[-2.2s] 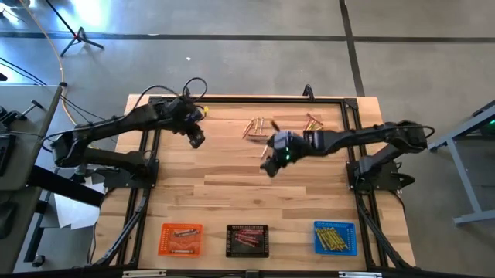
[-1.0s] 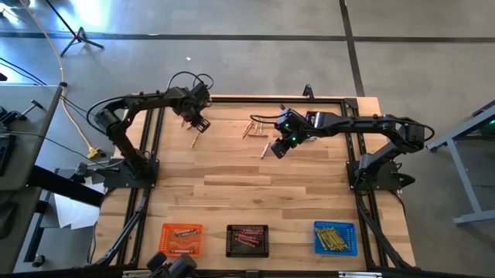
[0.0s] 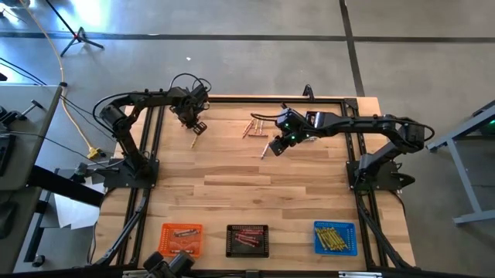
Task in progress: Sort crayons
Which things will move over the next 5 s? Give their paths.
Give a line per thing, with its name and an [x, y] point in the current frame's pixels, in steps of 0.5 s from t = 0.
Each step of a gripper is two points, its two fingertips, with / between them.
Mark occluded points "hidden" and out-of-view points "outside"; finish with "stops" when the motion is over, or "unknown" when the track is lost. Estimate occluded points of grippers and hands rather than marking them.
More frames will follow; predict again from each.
red crayon: [193, 124] [201, 125] [215, 137] [228, 176] [235, 210] [241, 230] [245, 243] stops
robot's left gripper: [190, 125]/[190, 125] [193, 129]/[193, 129] [210, 135]/[210, 135] [225, 181]/[225, 181] [234, 219]/[234, 219] [235, 238]/[235, 239] [238, 231]/[237, 236] [219, 159]/[220, 164] [180, 118]/[184, 121] stops
robot's right gripper: [273, 146]/[276, 144] [269, 147]/[272, 145] [258, 151]/[260, 149] [258, 183]/[260, 180] [262, 190]/[263, 186] [263, 190]/[264, 186] [265, 190]/[266, 186] [265, 187]/[267, 183] [266, 176]/[267, 172] [264, 159]/[267, 156] [264, 159]/[267, 155]

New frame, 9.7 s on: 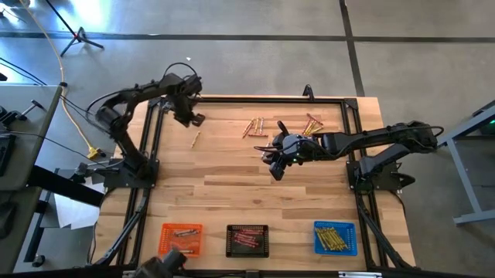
red crayon: hidden [211, 161] hidden [248, 241] [250, 246] stops
yellow crayon: [196, 140] hidden [196, 140] [196, 140] [196, 140] [196, 140] [196, 140] [196, 140] [200, 139] [212, 138] [224, 136]
robot's left gripper: [187, 127]/[187, 127] [204, 164]/[204, 164] [226, 218]/[226, 218] [246, 238]/[246, 238] [245, 241]/[244, 246] [241, 202]/[240, 207] [198, 141]/[201, 145] [197, 132]/[200, 135] [195, 134]/[198, 136] [197, 138]/[198, 139] [208, 139]/[208, 139]
robot's right gripper: [264, 161]/[266, 157] [266, 161]/[268, 157] [266, 160]/[268, 157] [269, 162]/[271, 159] [278, 169]/[280, 166] [277, 168]/[280, 166] [278, 169]/[280, 166] [278, 167]/[281, 164] stops

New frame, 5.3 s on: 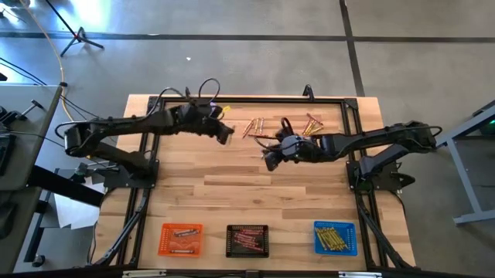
yellow crayon: [231, 135] [239, 139] [245, 143] [247, 143] [250, 148] [271, 162] hidden hidden hidden [326, 238] [326, 238]
robot's left gripper: [233, 130]/[233, 130] [244, 133]/[244, 133] [246, 137]/[246, 137] [249, 139]/[249, 139] [251, 141]/[251, 141] [250, 144]/[251, 146] [247, 148]/[248, 150] [247, 152]/[248, 154] [248, 151]/[249, 153] [246, 154]/[246, 156] [254, 138]/[254, 141]
robot's right gripper: [263, 151]/[267, 149] [248, 148]/[253, 143] [245, 146]/[250, 142] [241, 149]/[245, 146] [243, 149]/[244, 149] [263, 159]/[263, 159] [317, 231]/[317, 231] [330, 243]/[333, 240] [331, 248]/[335, 242] [314, 223]/[316, 219] [298, 182]/[300, 178]

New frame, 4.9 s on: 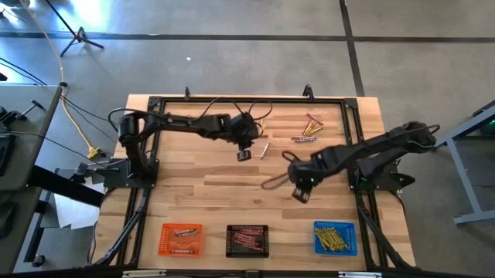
robot's left gripper: [253, 140]/[254, 143] [253, 134]/[254, 136] [256, 135]/[256, 137] [260, 134]/[260, 136] [258, 134]/[258, 136] [255, 137]/[255, 140] [257, 140]/[257, 140] [254, 156]/[254, 156] [246, 194]/[246, 194] [248, 224]/[248, 224] [244, 234]/[244, 234]
robot's right gripper: [299, 188]/[302, 184] [296, 167]/[299, 163] [297, 162]/[299, 158] [297, 159]/[299, 155] [298, 159]/[300, 155] [298, 159]/[300, 155] [298, 159]/[300, 155] [298, 159]/[301, 156] [309, 175]/[310, 170] [319, 193]/[320, 188] [320, 196]/[321, 191]

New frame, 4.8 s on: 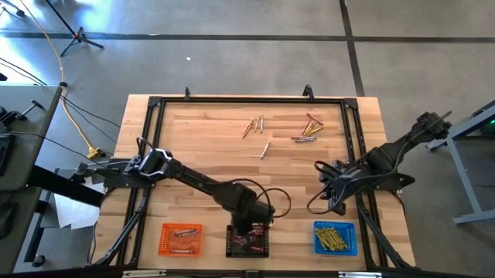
gray crayon: [265, 151] [265, 151] hidden hidden hidden [250, 151] [232, 154] [220, 157] [215, 158] [212, 160] hidden
robot's left gripper: [244, 233]/[244, 233] [243, 233]/[245, 237] [263, 203]/[264, 207] [263, 153]/[265, 156] [265, 147]/[267, 149] [268, 147]/[270, 150] [243, 145]/[244, 148] [218, 143]/[221, 146] [209, 156]/[213, 157] [209, 158]/[211, 158] [217, 165]/[217, 165]
robot's right gripper: [321, 197]/[322, 192] [320, 196]/[321, 191] [318, 195]/[319, 190] [316, 192]/[318, 187] [314, 188]/[316, 183] [314, 188]/[316, 183] [315, 189]/[317, 184] [320, 184]/[322, 180] [318, 178]/[320, 173] stops

